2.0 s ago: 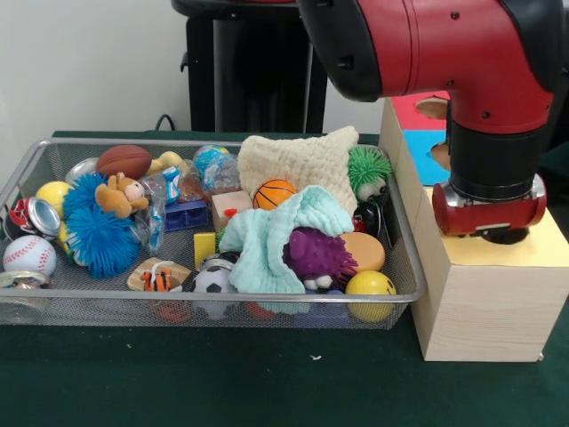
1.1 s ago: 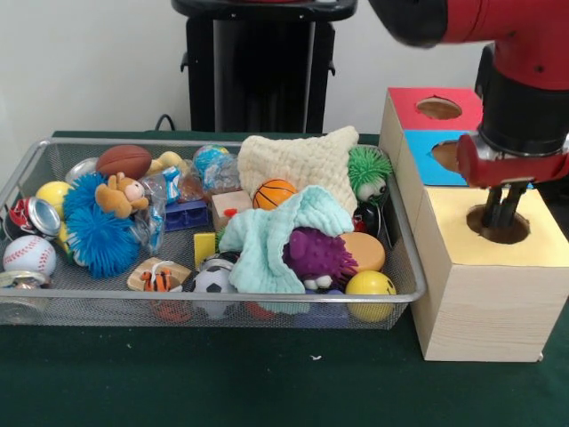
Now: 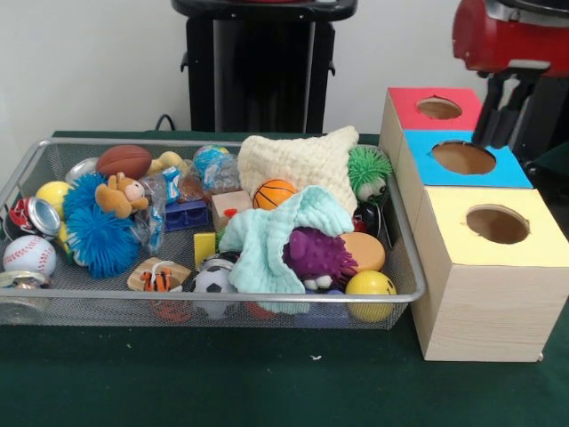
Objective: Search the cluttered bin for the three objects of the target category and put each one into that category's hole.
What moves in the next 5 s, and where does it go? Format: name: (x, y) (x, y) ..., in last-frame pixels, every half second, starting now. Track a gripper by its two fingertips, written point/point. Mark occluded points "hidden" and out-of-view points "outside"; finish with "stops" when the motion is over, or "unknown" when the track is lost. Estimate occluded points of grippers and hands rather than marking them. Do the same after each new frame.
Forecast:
gripper: (481, 146)/(481, 146) (388, 175)/(388, 175) (332, 180)/(332, 180) (315, 170)/(315, 170) (308, 160)/(267, 153) (289, 149)/(247, 142) (269, 137)/(227, 134) (282, 126)/(242, 126) (303, 127)/(264, 129) (309, 136)/(273, 138) (281, 134)/(245, 135)

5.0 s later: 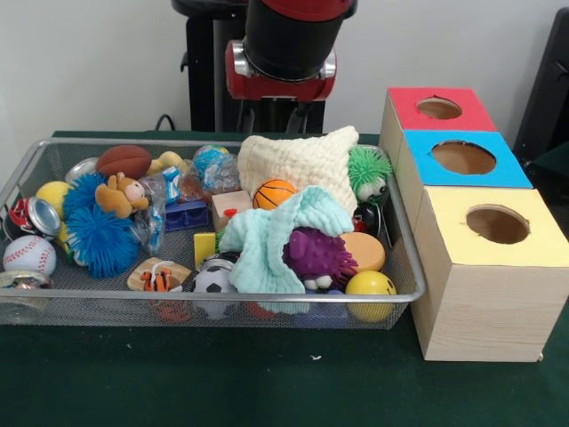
gripper: (282, 135)/(246, 135) (260, 113)/(222, 113) (227, 113)/(187, 110) (182, 160)/(141, 154) (163, 189)/(123, 185) (158, 200)/(120, 197) (146, 208)/(107, 205) (95, 225)/(54, 223) (68, 239)/(28, 240) (97, 219)/(60, 221) (115, 149)/(79, 151)

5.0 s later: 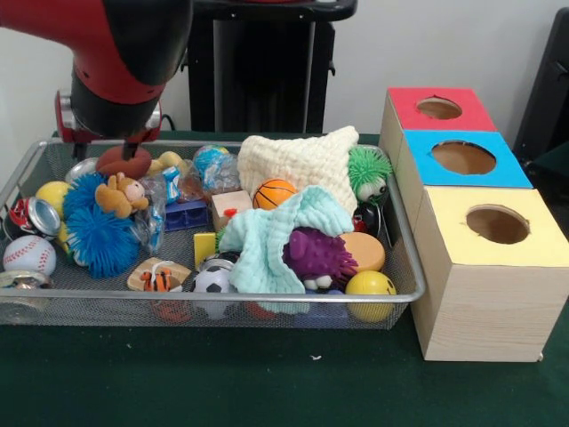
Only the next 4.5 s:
gripper: (115, 152)/(80, 154) (104, 155)/(68, 156) (93, 211)/(57, 213) (93, 212)/(60, 215) (84, 188)/(50, 189) (80, 119)/(43, 116) (72, 61)/(33, 54) (86, 55)/(51, 50) (99, 72)/(66, 68) (104, 90)/(71, 88)

